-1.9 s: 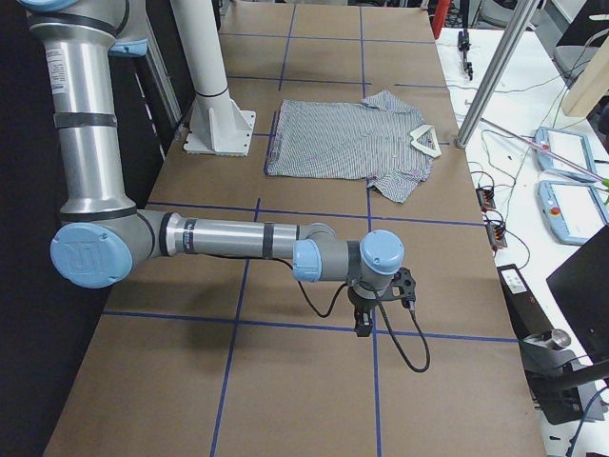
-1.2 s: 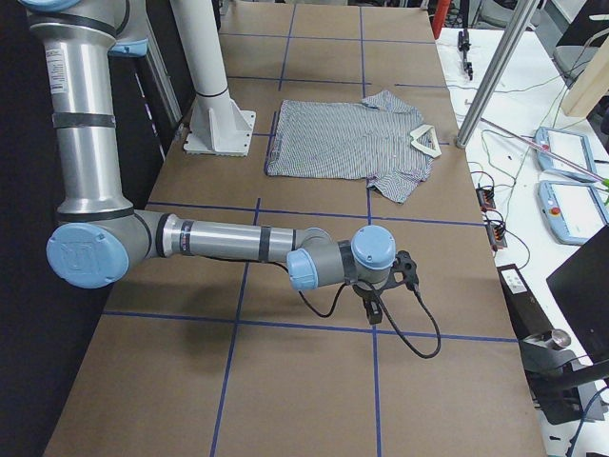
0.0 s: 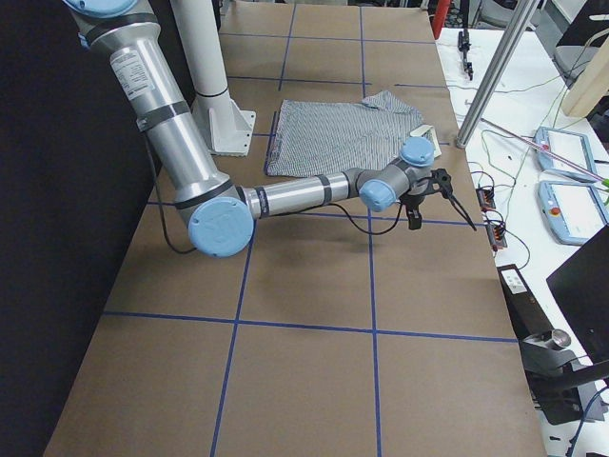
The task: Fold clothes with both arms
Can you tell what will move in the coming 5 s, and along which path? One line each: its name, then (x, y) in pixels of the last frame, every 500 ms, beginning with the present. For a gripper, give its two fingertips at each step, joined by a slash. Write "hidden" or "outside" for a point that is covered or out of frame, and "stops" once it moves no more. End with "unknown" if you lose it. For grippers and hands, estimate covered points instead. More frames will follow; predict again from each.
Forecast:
robot's left gripper: outside/(356, 2) outside/(353, 0) outside outside outside outside outside outside outside outside (374, 2)/(367, 8)
robot's right gripper: (402, 207)/(409, 231) (408, 185)/(410, 207) (402, 190)/(403, 208) (403, 192)/(403, 207) (401, 199)/(401, 207) (402, 197)/(402, 197) (394, 169)/(394, 169) (391, 150)/(391, 150) (398, 154)/(398, 154) (403, 151)/(400, 162) (403, 132)/(399, 150)

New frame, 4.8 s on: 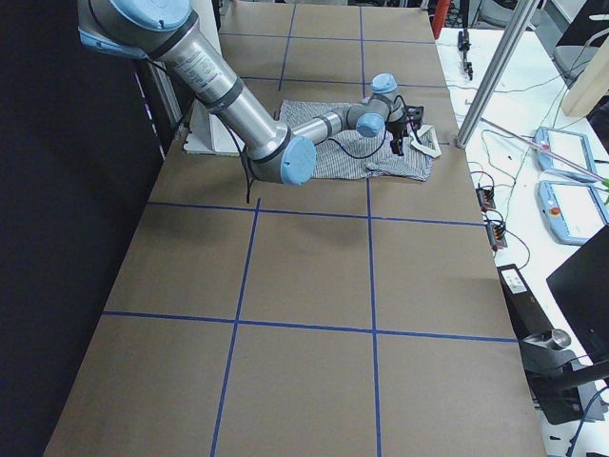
robot's left gripper: outside/(361, 2) (380, 23)/(375, 28) (378, 68)/(379, 74) (381, 93)/(383, 99) (384, 88)/(385, 94) (384, 88)/(385, 95) (382, 91)/(383, 97) (382, 95)/(382, 97) (385, 95)/(385, 95) (388, 108)/(388, 108) (389, 114)/(389, 114)
robot's right gripper: (405, 140)/(401, 157) (394, 127)/(391, 147) (388, 138)/(386, 160) (389, 144)/(387, 167) (390, 145)/(388, 168) (389, 143)/(388, 166) (389, 142)/(388, 165) (389, 139)/(388, 163) stops

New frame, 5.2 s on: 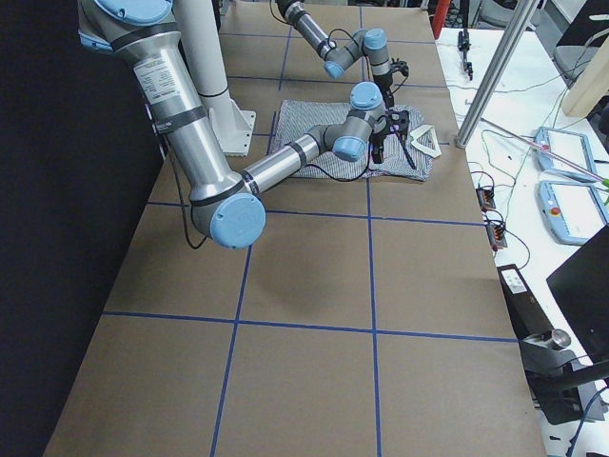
robot's left gripper: (388, 113)/(389, 116) (374, 94)/(376, 98) (353, 96)/(353, 100) (345, 101)/(343, 105) (345, 103)/(343, 107) (343, 104)/(342, 108) (343, 105)/(341, 109) (343, 105)/(342, 109) (342, 104)/(341, 108) (308, 104)/(308, 109) (292, 104)/(292, 111)
robot's right gripper: (383, 138)/(381, 161) (361, 143)/(356, 165) (303, 168)/(290, 188) (282, 160)/(267, 176) (281, 155)/(266, 168) (284, 165)/(270, 177) (280, 168)/(268, 177) (272, 173)/(272, 174) (272, 165)/(271, 165) stops

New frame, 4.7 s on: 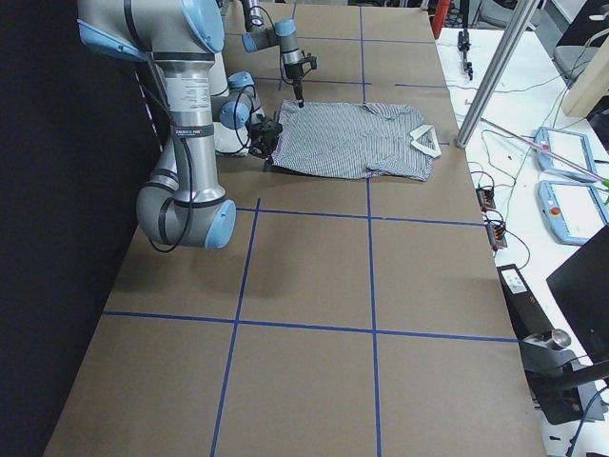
striped polo shirt: (351, 140) (351, 140) (351, 140) (351, 140) (351, 140) (350, 140) (340, 138) (334, 137) (345, 138) (363, 140) (368, 139)
robot's left gripper: (298, 105)/(298, 110) (291, 103)/(291, 110) (290, 101)/(290, 108) (287, 99)/(287, 107) (284, 101)/(285, 107) (284, 104)/(284, 105) (275, 99)/(275, 99) (264, 92)/(264, 93) (296, 92)/(296, 92) (363, 95)/(363, 95) (388, 93)/(389, 93)
robot's right gripper: (271, 164)/(271, 164) (271, 163)/(271, 163) (270, 163)/(270, 163) (270, 163)/(270, 163) (269, 163)/(269, 163) (270, 163)/(269, 163) (263, 159)/(263, 160) (250, 151)/(249, 151) (280, 147)/(280, 147) (332, 154)/(332, 155) (373, 174)/(373, 174)

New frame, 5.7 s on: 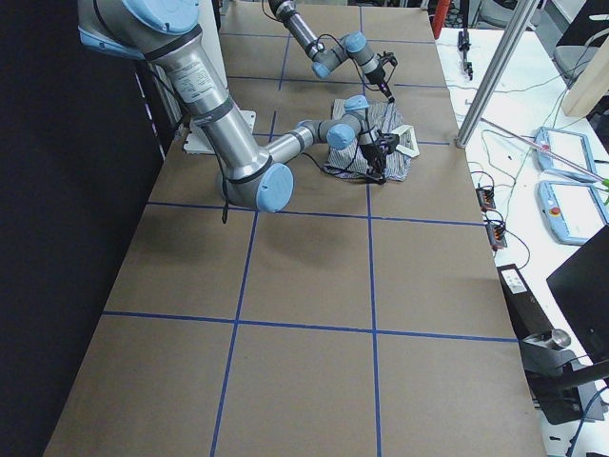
robot's left gripper: (391, 104)/(391, 104) (391, 104)/(391, 104) (390, 99)/(390, 99) (388, 94)/(388, 94) (386, 88)/(386, 88) (384, 89)/(384, 90) (385, 93)/(385, 94) (384, 96)/(384, 96) (384, 96)/(385, 98) (385, 93)/(386, 96) (385, 91)/(386, 93)
robot's right gripper: (383, 183)/(383, 183) (386, 181)/(386, 181) (387, 164)/(387, 164) (394, 160)/(394, 160) (389, 154)/(389, 154) (390, 163)/(390, 163) (395, 172)/(395, 172) (397, 176)/(397, 176) (400, 174)/(398, 178) (403, 157)/(398, 170) (379, 155)/(370, 170)

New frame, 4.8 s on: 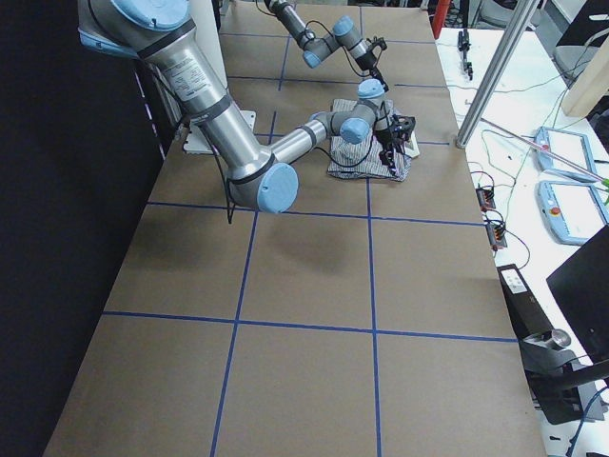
striped polo shirt: (370, 140) (370, 140) (370, 140) (370, 140) (370, 140) (369, 140) (358, 143) (336, 148) (318, 152) (308, 153) (297, 155)
robot's left gripper: (385, 91)/(386, 94) (385, 90)/(386, 93) (384, 90)/(385, 93) (384, 89)/(385, 91) (383, 88)/(385, 91) (383, 89)/(384, 91) (383, 89)/(385, 91) (380, 88)/(381, 89) (364, 97)/(364, 98) (345, 96)/(346, 97) (332, 90)/(334, 92)
robot's right gripper: (394, 154)/(387, 169) (357, 153)/(347, 168) (344, 161)/(334, 175) (339, 164)/(330, 175) (334, 170)/(329, 176) (329, 175)/(329, 175) (317, 173)/(317, 173) (282, 159)/(282, 159) (240, 143)/(240, 143) (236, 144)/(232, 149) (272, 124)/(261, 142)

